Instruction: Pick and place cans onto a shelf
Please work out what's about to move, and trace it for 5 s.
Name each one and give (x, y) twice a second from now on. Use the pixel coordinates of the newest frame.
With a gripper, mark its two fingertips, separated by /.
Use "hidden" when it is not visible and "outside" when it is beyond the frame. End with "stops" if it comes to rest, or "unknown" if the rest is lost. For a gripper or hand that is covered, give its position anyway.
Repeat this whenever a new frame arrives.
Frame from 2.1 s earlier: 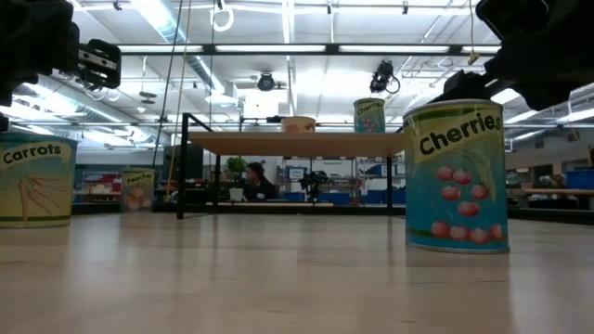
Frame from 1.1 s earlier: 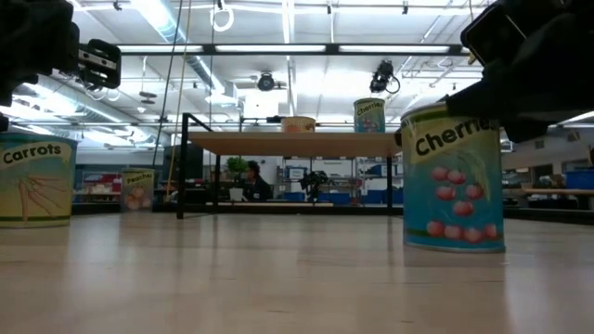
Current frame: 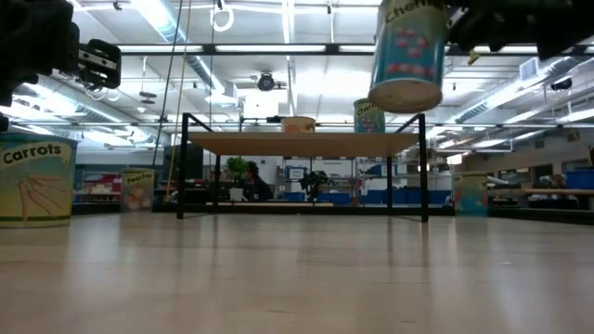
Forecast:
cherries can: (410, 48) (369, 10) (364, 6) (369, 36) (374, 73) (378, 95) (379, 98) (380, 96) (380, 95) (377, 104) (378, 106)
robot's right gripper: outside/(377, 38) outside outside (358, 20)/(352, 40) (367, 60)/(357, 79) (375, 65)/(358, 83) (382, 73)/(363, 89) (382, 64)/(363, 82) (377, 72)/(359, 82) (374, 80)/(357, 92) (373, 80)/(358, 89)

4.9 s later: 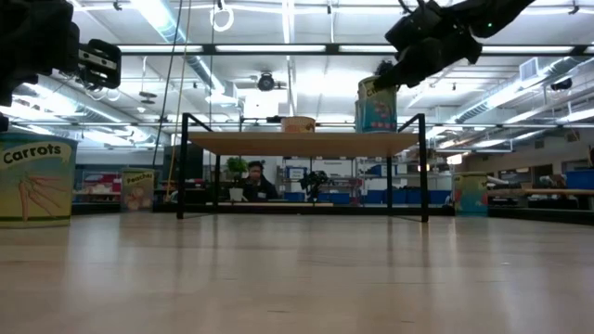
robot's right gripper: (372, 84)/(357, 93) (375, 65)/(364, 76) (371, 69)/(371, 79) (373, 87)/(373, 90) (377, 89)/(378, 91) (378, 84)/(378, 86) (366, 91)/(366, 92) (373, 86)/(373, 88) (368, 89)/(368, 90) (359, 35)/(359, 36) outside

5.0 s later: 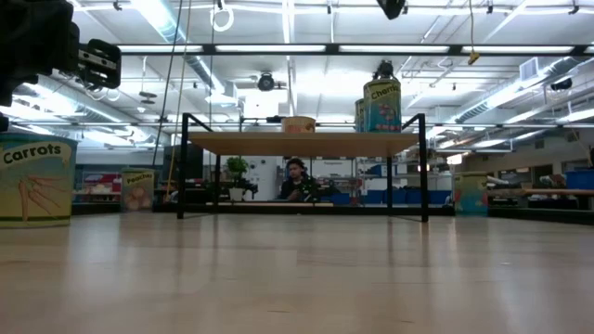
short orange can: (298, 126) (298, 126) (298, 126) (298, 126) (298, 126) (298, 126) (298, 126) (301, 126) (313, 125) (318, 125) (318, 125)
robot's right gripper: outside outside outside outside/(188, 1) (233, 36)/(240, 43) (280, 94)/(286, 102) (292, 115)/(298, 127) (301, 126)/(307, 135) (317, 121)/(320, 130) (316, 114)/(318, 120) (313, 123)/(315, 132)

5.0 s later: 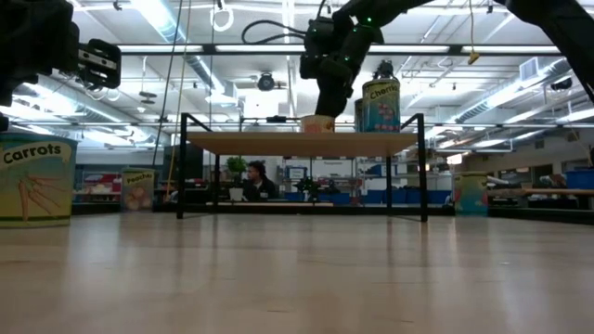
short orange can: (317, 125) (324, 126) (327, 127) stops
robot's right gripper: (314, 123)/(315, 132) (324, 127)/(325, 135) (326, 123)/(326, 129) (293, 105)/(297, 115) (299, 121)/(303, 132) (301, 125)/(305, 133) (300, 115)/(302, 124) (315, 46)/(320, 61) (373, 22)/(388, 34) (433, 88)/(461, 90) (458, 148)/(494, 150)

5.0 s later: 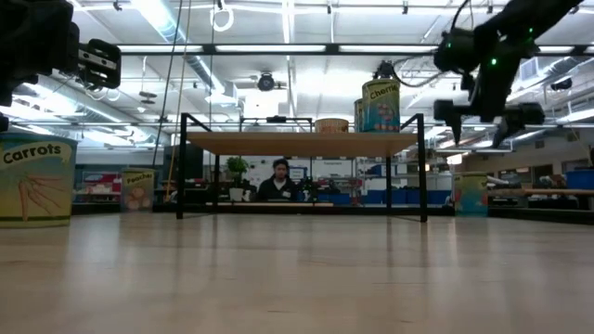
tomatoes can: (471, 194) (471, 194) (470, 194) (471, 194) (474, 194) (478, 194) (480, 162) (435, 89) (356, 34) (290, 47) (276, 75)
robot's right gripper: (457, 145)/(492, 147) (467, 167)/(510, 170) (452, 171)/(487, 180) (452, 178)/(486, 180) (459, 184)/(493, 183) (462, 183)/(495, 182) (468, 151)/(500, 151) (442, 80)/(469, 91) (354, 4)/(376, 19) (283, 23)/(299, 37) (273, 56)/(281, 71)

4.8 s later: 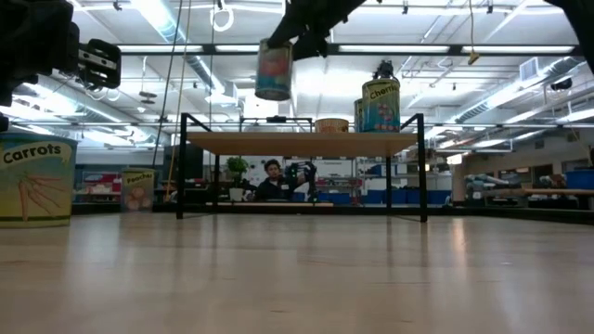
tomatoes can: (274, 70) (279, 83) (283, 97) (289, 106) stops
robot's left gripper: (67, 15)/(60, 12) outside outside outside outside outside outside outside outside outside outside
robot's right gripper: (269, 44)/(280, 60) (275, 54)/(278, 71) (278, 76)/(281, 90) (287, 89)/(291, 102) (287, 71)/(291, 88) outside outside outside outside outside outside

